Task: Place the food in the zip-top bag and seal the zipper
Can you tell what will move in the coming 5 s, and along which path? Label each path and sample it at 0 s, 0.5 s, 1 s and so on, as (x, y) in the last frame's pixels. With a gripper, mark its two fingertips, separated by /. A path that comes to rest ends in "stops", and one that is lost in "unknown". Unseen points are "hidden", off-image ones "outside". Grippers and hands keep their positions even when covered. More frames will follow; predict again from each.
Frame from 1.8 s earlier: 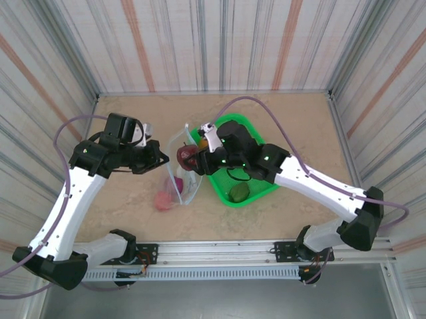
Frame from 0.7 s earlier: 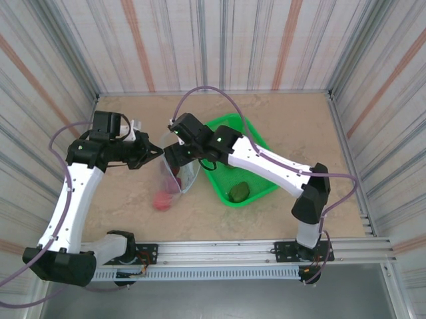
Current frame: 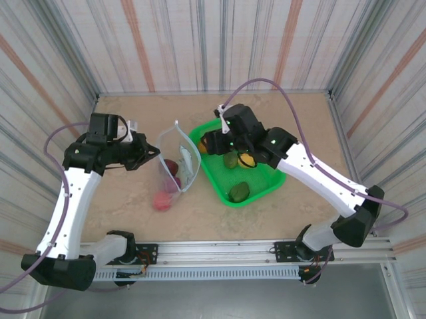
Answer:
dark green avocado: (239, 192) (239, 192) (240, 190) (241, 189) (243, 185) (239, 167) (214, 153) (187, 161) (182, 174) (180, 189) (180, 189)
robot's right gripper: (203, 140)/(222, 134) (225, 166)/(246, 160) (227, 183)/(250, 178) (230, 195)/(251, 190) (232, 184)/(250, 181) (233, 170)/(251, 167) (202, 151)/(219, 146) (172, 158)/(188, 157) (168, 170)/(192, 166) (172, 166)/(194, 161) (210, 144)/(229, 144)

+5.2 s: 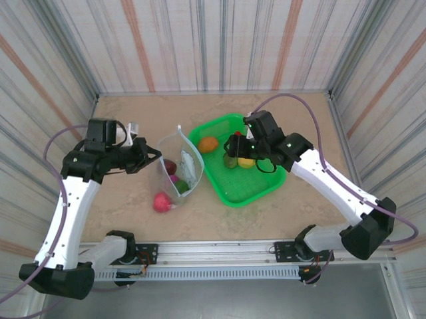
small olive-green fruit: (230, 159) (230, 159) (230, 159) (230, 159) (231, 155) (212, 142) (189, 159) (169, 173) (157, 183) stops
robot's left gripper: (160, 155)/(160, 154) (164, 153)/(164, 152) (166, 150)/(166, 150) (166, 150)/(166, 150) (166, 152)/(166, 152) (168, 153)/(168, 153) (169, 154)/(169, 154) (168, 154)/(169, 154) (168, 154)/(168, 154) (165, 156)/(165, 156) (164, 156)/(164, 156)
robot's right gripper: (225, 147)/(243, 149) (227, 154)/(244, 155) (225, 157)/(242, 156) (223, 161)/(237, 160) (224, 158)/(235, 158) (215, 133)/(226, 131) (183, 165)/(193, 161) (173, 174)/(186, 169) (170, 172)/(184, 167) (189, 153)/(202, 148) (228, 146)/(244, 146)

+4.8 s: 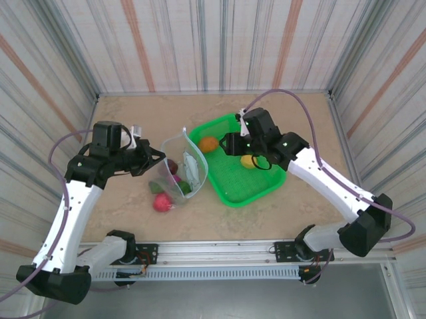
yellow lemon: (249, 161) (249, 161) (249, 161) (248, 164) (247, 164) (246, 163) (246, 162) (218, 157) (190, 170) (180, 180) (175, 182)
robot's right gripper: (220, 144)/(235, 143) (227, 153)/(248, 153) (232, 152)/(253, 152) (231, 155)/(250, 155) (234, 160)/(249, 160) (236, 165)/(247, 165) (239, 158)/(248, 158) (209, 145)/(218, 143) (180, 168)/(188, 164) (167, 177)/(180, 170) (183, 159)/(192, 155)

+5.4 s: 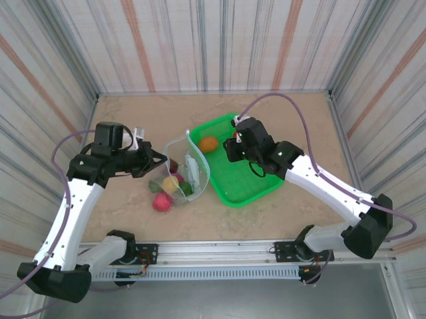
dark red apple: (169, 167) (169, 167) (169, 167) (169, 167) (169, 167) (169, 167) (169, 167) (168, 169) (164, 175) stops
red-orange mango: (242, 144) (242, 144) (240, 144) (236, 145) (230, 144) (209, 153) (186, 163) (175, 164) (170, 165) stops
robot's right gripper: (224, 145)/(234, 143) (234, 149)/(248, 147) (235, 148)/(249, 145) (239, 148)/(246, 147) (228, 148)/(236, 147) (204, 173)/(209, 169) (182, 167)/(188, 164) (172, 171)/(180, 169) (166, 169)/(183, 169) (178, 159)/(187, 158) (216, 132)/(228, 133)

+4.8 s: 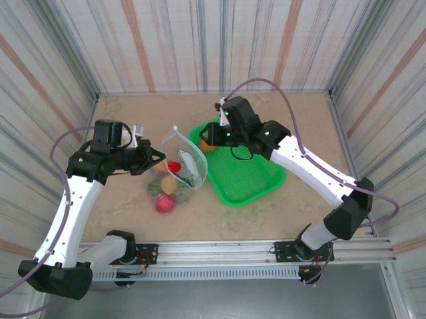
orange fruit: (208, 144) (208, 144) (208, 144) (213, 138) (218, 131) (223, 125) (205, 146) (187, 167) (183, 174) stops
robot's left gripper: (164, 157)/(164, 157) (161, 158)/(161, 158) (160, 157)/(160, 157) (158, 155)/(158, 155) (160, 155)/(160, 155) (172, 159)/(172, 159) (171, 159)/(171, 159) (167, 158)/(167, 158) (163, 159)/(163, 159) (157, 160)/(157, 160) (155, 159)/(155, 159)
robot's right gripper: (201, 135)/(210, 135) (211, 142)/(228, 145) (206, 135)/(218, 147) (206, 139)/(215, 151) (216, 139)/(222, 147) (217, 124)/(226, 127) (179, 170)/(189, 167) (171, 178)/(187, 173) (188, 161)/(201, 157) (225, 170)/(233, 169) (233, 214)/(242, 211)

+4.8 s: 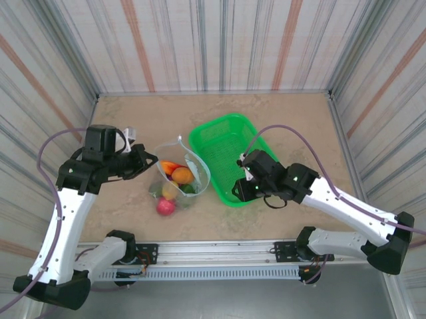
clear zip-top bag: (180, 175) (179, 175) (181, 175) (184, 176) (185, 176) (187, 177) (190, 180) (190, 180) (189, 179) (192, 170) (210, 150)
dark red apple: (166, 177) (166, 177) (166, 177) (168, 177) (168, 178) (170, 179) hidden hidden hidden (174, 172) (182, 144)
dark green avocado: (186, 193) (186, 193) (186, 193) (188, 194) (188, 194) (189, 195) (190, 195) (191, 195) (191, 195) (197, 188) (222, 156)
small olive-green fruit: (157, 190) (157, 190) (158, 190) (160, 190) (160, 190) (162, 190) (163, 189) (163, 189) (163, 189) (170, 185) (198, 169)
yellow lemon: (170, 190) (170, 190) (171, 191) (173, 191) (173, 191) (175, 191) (178, 191) (179, 191) (178, 191) (183, 186) (212, 169)
red-orange mango: (172, 168) (172, 168) (175, 168) (177, 169) (178, 169) (178, 170) hidden hidden (180, 167) (180, 160) (190, 143)
orange fruit: (182, 175) (182, 175) (184, 176) (187, 176) (188, 176) (190, 177) (193, 176) (195, 176) (194, 176) (193, 172) (206, 152)
green plastic basket: (237, 160) (237, 160) (226, 132) (221, 120) (221, 120) (221, 120) (221, 120) (221, 120) (221, 120) (222, 120) (226, 117)
pink-red round fruit: (166, 206) (166, 206) (166, 206) (167, 206) (167, 206) (167, 206) (169, 205) (169, 205) (169, 205) (177, 199) (212, 173)
robot's left gripper: (156, 159)/(156, 159) (154, 160)/(155, 160) (159, 161)/(159, 161) (168, 163)/(168, 162) (168, 162)/(168, 162) (181, 171)/(185, 169) (197, 178)/(201, 177) (198, 182)/(201, 181) (197, 185)/(200, 185) (168, 163)/(171, 162) (148, 149)/(153, 148)
robot's right gripper: (233, 192)/(241, 190) (231, 218)/(244, 213) (211, 167)/(224, 166) (211, 150)/(222, 147) (190, 160)/(201, 155) (187, 148)/(200, 150) (189, 144)/(201, 149) (192, 141)/(206, 148) (196, 143)/(203, 146) (198, 134)/(199, 134) (195, 126)/(196, 125)

